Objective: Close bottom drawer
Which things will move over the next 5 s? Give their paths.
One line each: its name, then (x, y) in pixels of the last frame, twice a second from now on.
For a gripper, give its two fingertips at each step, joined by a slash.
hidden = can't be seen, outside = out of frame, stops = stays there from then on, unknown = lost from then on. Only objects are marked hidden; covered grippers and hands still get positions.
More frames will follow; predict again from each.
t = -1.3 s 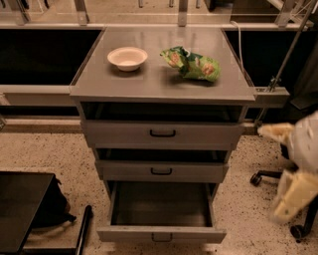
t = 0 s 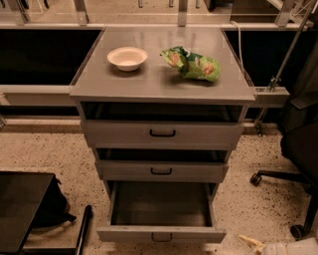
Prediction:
robot gripper with yellow fingers: (238, 236)/(238, 253) (239, 236)/(239, 253) (240, 236)/(240, 253) (239, 234)/(238, 253) (232, 227)/(232, 253) (226, 229)/(227, 253) (225, 242)/(226, 253) (224, 252)/(224, 253) (221, 253)/(221, 253) (218, 253)/(218, 253) (217, 249)/(217, 253)

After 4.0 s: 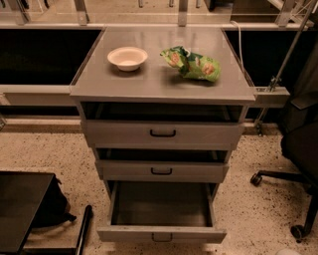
grey drawer with black handle: (162, 212) (162, 212) (162, 212) (162, 212) (162, 212) (162, 212) (162, 212) (162, 212) (162, 209) (162, 203) (162, 199)
robot gripper with yellow fingers: (221, 253)/(221, 253) (218, 253)/(218, 253) (217, 249)/(217, 253) (216, 240)/(216, 253) (215, 234)/(215, 253) (214, 241)/(214, 253) (214, 246)/(213, 253) (213, 244)/(212, 253) (211, 235)/(210, 253) (210, 226)/(209, 253) (206, 218)/(207, 252)

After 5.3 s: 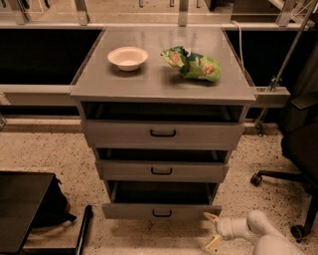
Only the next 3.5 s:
grey drawer with black handle: (162, 197) (162, 193) (162, 190) stops
robot gripper with yellow fingers: (204, 214)/(205, 250) (200, 208)/(200, 243) (199, 204)/(198, 237) (199, 202)/(197, 235) (199, 201)/(196, 233) (199, 200)/(195, 230) (198, 200)/(192, 226) (197, 198)/(191, 223)

